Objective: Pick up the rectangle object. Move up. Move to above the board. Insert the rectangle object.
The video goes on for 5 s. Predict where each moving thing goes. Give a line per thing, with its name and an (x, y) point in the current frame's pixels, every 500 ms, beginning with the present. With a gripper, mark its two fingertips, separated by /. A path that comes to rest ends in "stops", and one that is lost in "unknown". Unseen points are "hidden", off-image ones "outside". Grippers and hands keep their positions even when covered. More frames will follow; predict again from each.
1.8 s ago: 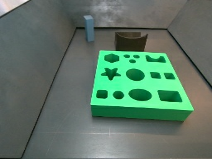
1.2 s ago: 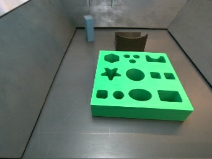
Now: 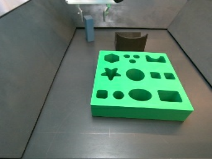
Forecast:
blue rectangular block: (89, 29) (88, 29) (88, 29) (87, 29) (86, 28) (85, 20) (79, 8) hidden hidden hidden hidden
gripper: (104, 21)/(85, 21) (101, 25)/(83, 26) (92, 29)/(84, 30) (92, 29)/(84, 30) (90, 29)/(83, 30) (90, 21)/(82, 21) (84, 10)/(76, 10) outside outside outside outside

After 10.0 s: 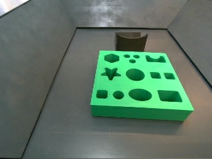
blue rectangular block: hidden hidden hidden hidden hidden hidden (143, 14) (153, 27) (164, 41) (174, 55) (185, 68)
gripper: outside outside outside outside outside outside (141, 10)/(139, 6) (159, 36)/(155, 29) (170, 48)/(164, 41) (181, 64)/(173, 55) (194, 78)/(184, 68)

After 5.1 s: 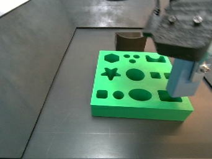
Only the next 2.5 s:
blue rectangular block: (187, 70) (186, 72) (182, 75) (174, 78) (169, 83) (166, 91)
green board with shaped holes: (138, 84) (138, 84) (138, 84) (136, 84) (133, 83) (131, 85)
gripper: (197, 80)/(186, 70) (195, 82)/(185, 73) (190, 83)/(181, 74) (180, 87)/(173, 77) (173, 91)/(168, 81) (167, 103)/(163, 91)

